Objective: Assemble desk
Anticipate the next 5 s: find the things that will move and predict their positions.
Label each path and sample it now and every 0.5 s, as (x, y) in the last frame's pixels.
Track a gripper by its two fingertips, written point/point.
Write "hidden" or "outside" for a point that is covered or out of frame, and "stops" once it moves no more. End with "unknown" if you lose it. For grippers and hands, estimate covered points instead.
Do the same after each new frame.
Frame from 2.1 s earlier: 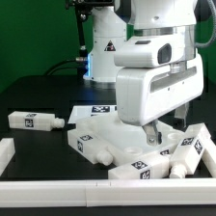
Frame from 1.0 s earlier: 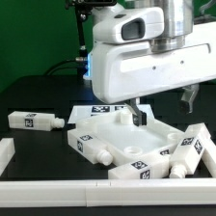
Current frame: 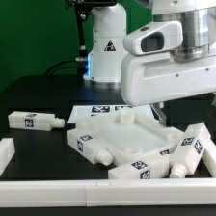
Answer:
white square desk leg: (190, 151) (190, 151) (190, 151) (190, 151) (190, 150) (192, 150) (196, 142) (196, 123) (195, 115) (192, 107) (189, 99)
gripper: (171, 126)/(210, 118) (169, 125)/(210, 121) (168, 126)/(209, 123) (177, 133)/(214, 131) (184, 134)/outside (191, 134)/(212, 133) (195, 129)/(211, 128) (195, 106)/(210, 105) (195, 91)/(210, 89) (192, 86)/(207, 84) (177, 90)/(190, 87)

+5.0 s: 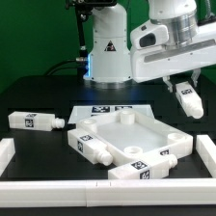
white square desk leg: (189, 99) (191, 104) (192, 119) (190, 120) stops
gripper: (177, 90)/(190, 87) (177, 95)/(190, 93) (179, 109)/(191, 106) (174, 113)/(194, 109) (159, 88)/(188, 81) (160, 88)/(190, 80) (135, 101)/(170, 95) (130, 105)/(165, 98) (110, 117)/(151, 110) (114, 133)/(155, 128) (107, 146)/(150, 141)

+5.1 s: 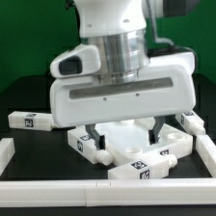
white square desk leg: (142, 170) (142, 170) (142, 170) (140, 169) (143, 155) (157, 130) (173, 111) (185, 98) (181, 98) (174, 101) (168, 103)
white square desk leg: (89, 146) (89, 146) (89, 146) (87, 147) (84, 148) stops
white desk top with corner sockets: (132, 137) (132, 137) (132, 137) (127, 134) (119, 129) stops
gripper: (106, 147)/(149, 142) (108, 162)/(149, 161) (115, 172)/(155, 172) (118, 175)/(157, 175) (134, 171)/(151, 171) (153, 127)/(171, 124) (167, 115)/(184, 112) (178, 105)/(193, 103) (174, 100)/(187, 98) (169, 103)/(182, 101) (161, 106)/(173, 104)

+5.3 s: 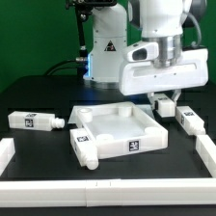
white square desk leg: (164, 105) (164, 110) (163, 112) stops
gripper: (159, 109)/(170, 107) (157, 115)/(168, 114) (154, 116)/(175, 113) (149, 102)/(175, 98) (150, 96)/(177, 92) (120, 96)/(149, 89) (99, 107)/(129, 99) (91, 108)/(122, 101) (54, 116)/(90, 107) (51, 131)/(85, 122) (51, 143)/(84, 134)

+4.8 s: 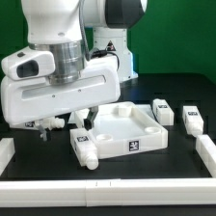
white square desk leg: (84, 148) (78, 148) (71, 148) (62, 148) (58, 147) (58, 147) (58, 147) (52, 145) (46, 144) stops
gripper: (50, 139)/(84, 130) (50, 148)/(84, 139) (41, 149)/(75, 140) (21, 148)/(54, 139) (19, 145)/(53, 136) (34, 148)/(67, 137) (41, 152)/(69, 143) (46, 148)/(60, 143) (35, 145)/(50, 142) (29, 147)/(57, 140) (52, 120)/(85, 111)

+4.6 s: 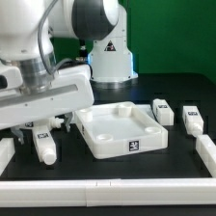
white desk top with corner sockets: (119, 129) (119, 129) (119, 129) (120, 129) (123, 125) (123, 111) (129, 97) (114, 105) (117, 121) (119, 136) (121, 146)
gripper: (28, 143)/(60, 135) (57, 120)/(89, 112) (72, 126)/(102, 119) (76, 134)/(101, 129) (87, 132)/(91, 131) (85, 120)/(87, 119) (88, 93)/(91, 92) (81, 95)/(83, 95) (94, 97)/(96, 98) (107, 106)/(107, 107) (129, 123)/(129, 125)

